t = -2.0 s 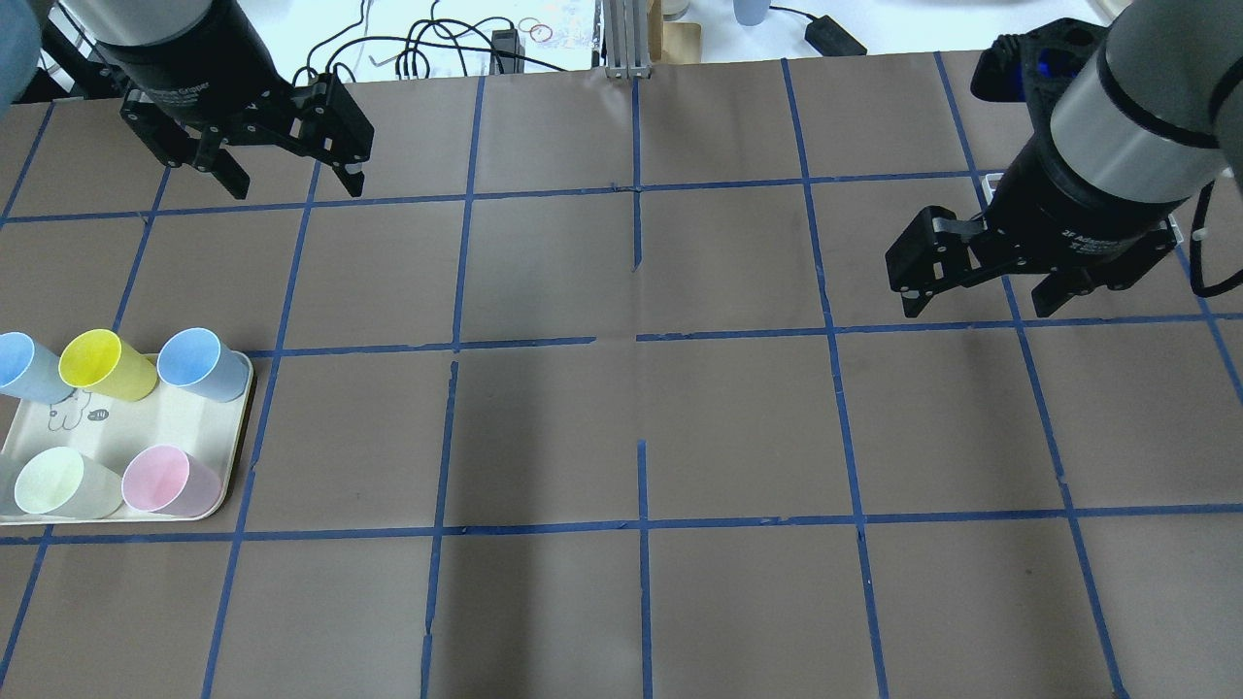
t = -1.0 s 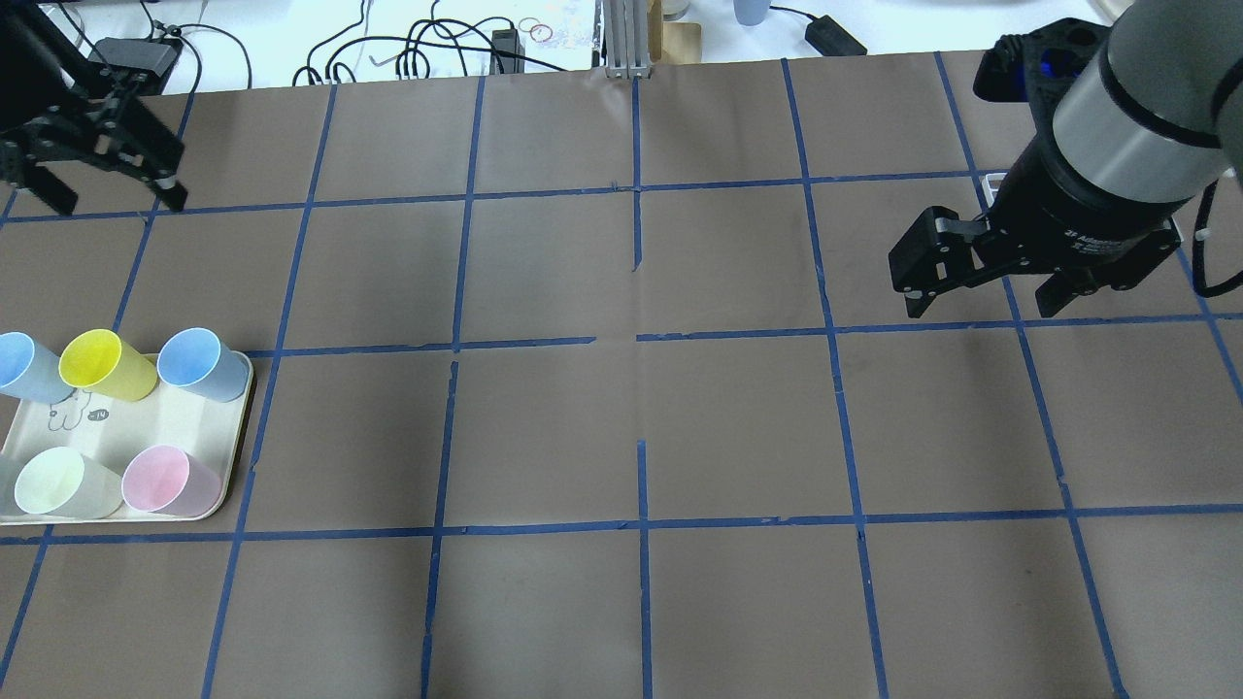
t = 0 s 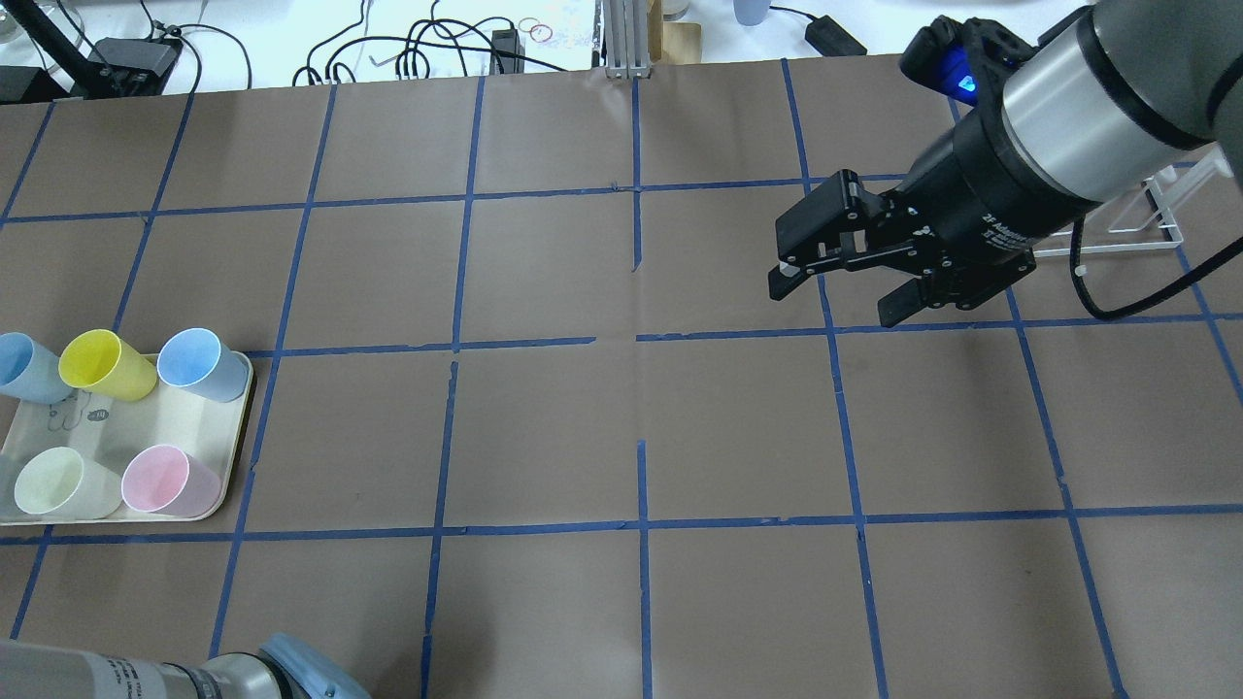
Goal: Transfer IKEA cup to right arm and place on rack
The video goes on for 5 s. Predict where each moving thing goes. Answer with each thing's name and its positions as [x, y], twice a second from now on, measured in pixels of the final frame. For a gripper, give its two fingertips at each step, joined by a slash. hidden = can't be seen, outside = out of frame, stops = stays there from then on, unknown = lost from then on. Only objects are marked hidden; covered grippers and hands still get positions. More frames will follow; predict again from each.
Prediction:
robot's left gripper: outside outside outside outside outside outside outside outside outside outside [31, 262]/[32, 262]
robot's right gripper: [776, 292]/[870, 317] [721, 241]/[800, 290] [724, 174]/[774, 247] [709, 149]/[732, 231] [735, 122]/[739, 206] [734, 124]/[733, 212] [734, 113]/[731, 205] [731, 124]/[726, 222] [732, 113]/[723, 216] [728, 122]/[720, 222] [726, 128]/[719, 225]

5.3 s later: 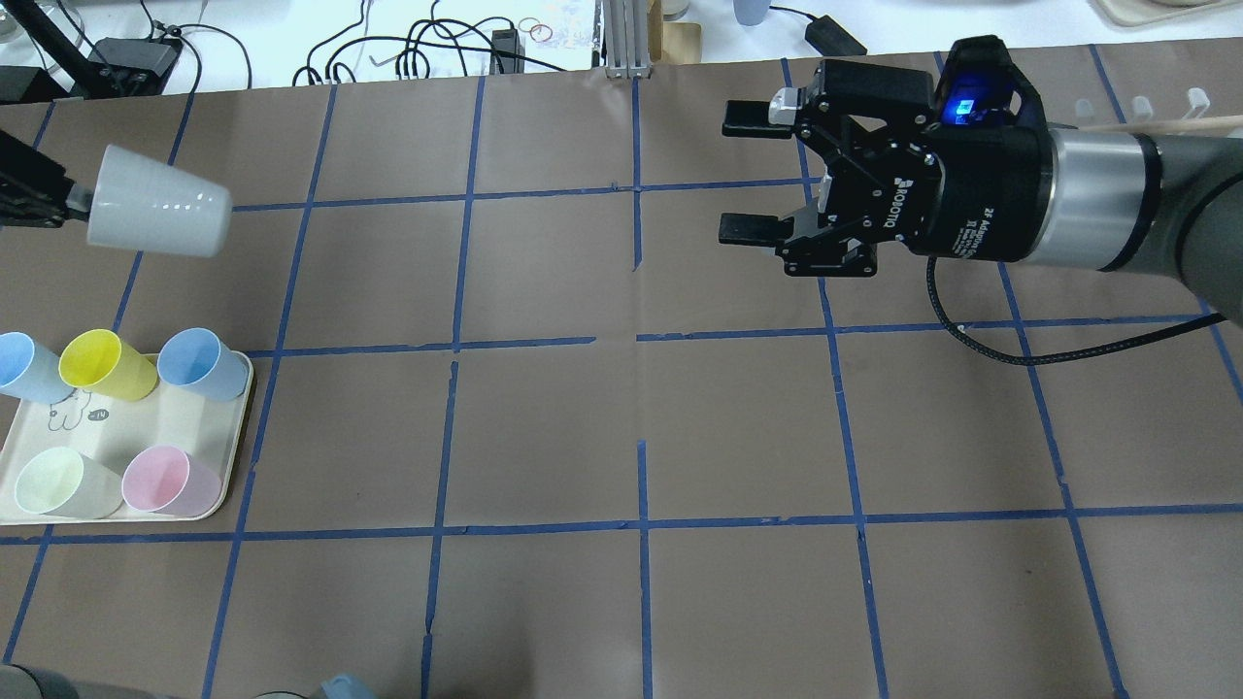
pale grey plastic cup: [157, 204] [309, 169] [454, 159] [570, 175] [620, 181] [621, 182] [622, 182] [623, 181] [630, 177] [683, 150] [763, 165]
robot's left gripper: [167, 200]/[167, 198] [364, 191]/[364, 189] [503, 218]/[502, 216] [579, 228]/[579, 226] [592, 227]/[592, 225] [593, 227]/[593, 225] [594, 227]/[594, 225] [593, 227]/[593, 225] [591, 243]/[591, 202] [500, 234]/[486, 141] [413, 247]/[402, 158]
robot's right gripper: [725, 132]/[717, 228] [725, 130]/[715, 228] [725, 131]/[714, 230] [714, 126]/[703, 229] [702, 123]/[690, 231] [680, 140]/[671, 250] [665, 146]/[659, 251] [655, 158]/[651, 237] [661, 153]/[658, 232] [734, 121]/[729, 201] [824, 172]/[838, 237]

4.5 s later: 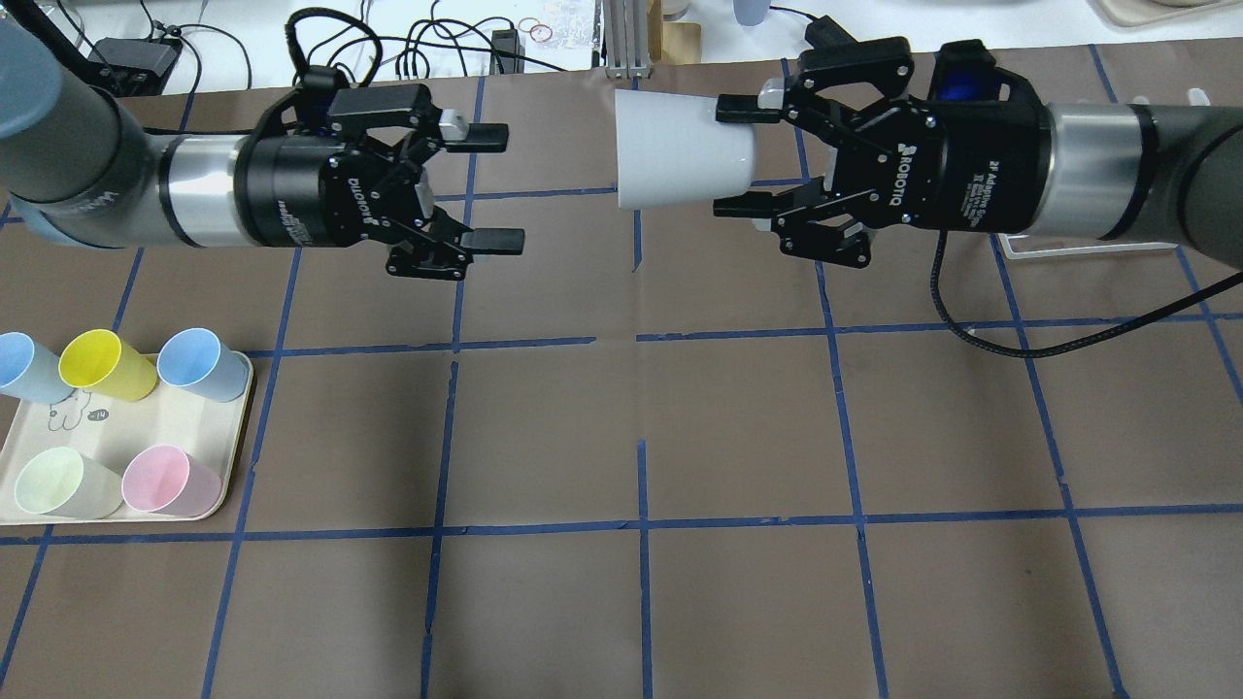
pale grey plastic cup: [684, 150] [764, 165] [963, 275] [1068, 236] [1167, 200] [1166, 188] [1159, 173] [1145, 173] [1133, 177] [1115, 193] [1101, 209]
robot's left gripper: [499, 234]/[485, 141] [412, 247]/[402, 158] [368, 276]/[397, 210] [359, 275]/[423, 239] [318, 200]/[409, 188] [297, 180]/[400, 170] [261, 214]/[370, 209] [261, 214]/[367, 204] [245, 219]/[349, 210] stops
robot's right gripper: [734, 121]/[729, 201] [825, 173]/[839, 238] [949, 254]/[996, 280] [1071, 231]/[1135, 230] [1130, 193]/[1192, 185] [1129, 179]/[1187, 169] [1122, 167]/[1178, 157] [1109, 167]/[1163, 157] [1096, 173]/[1148, 163] [1081, 187]/[1130, 178] [1069, 203]/[1116, 195]

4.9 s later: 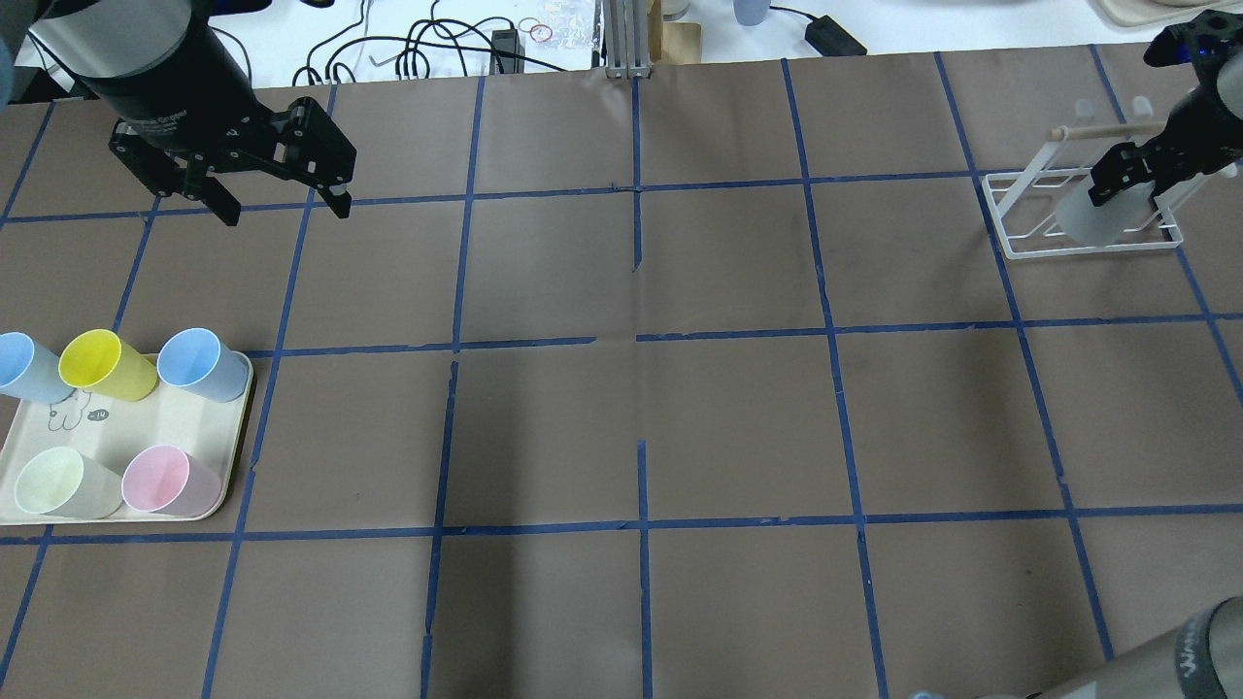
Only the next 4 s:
robot's right gripper: [1070, 201]/[1118, 193] [1066, 208]/[1114, 200] [1064, 205]/[1127, 195] [1082, 201]/[1158, 192] [1070, 217]/[1162, 220] [961, 232]/[1066, 246] [913, 281]/[1023, 287] [901, 315]/[1009, 321] [896, 316]/[1005, 323]

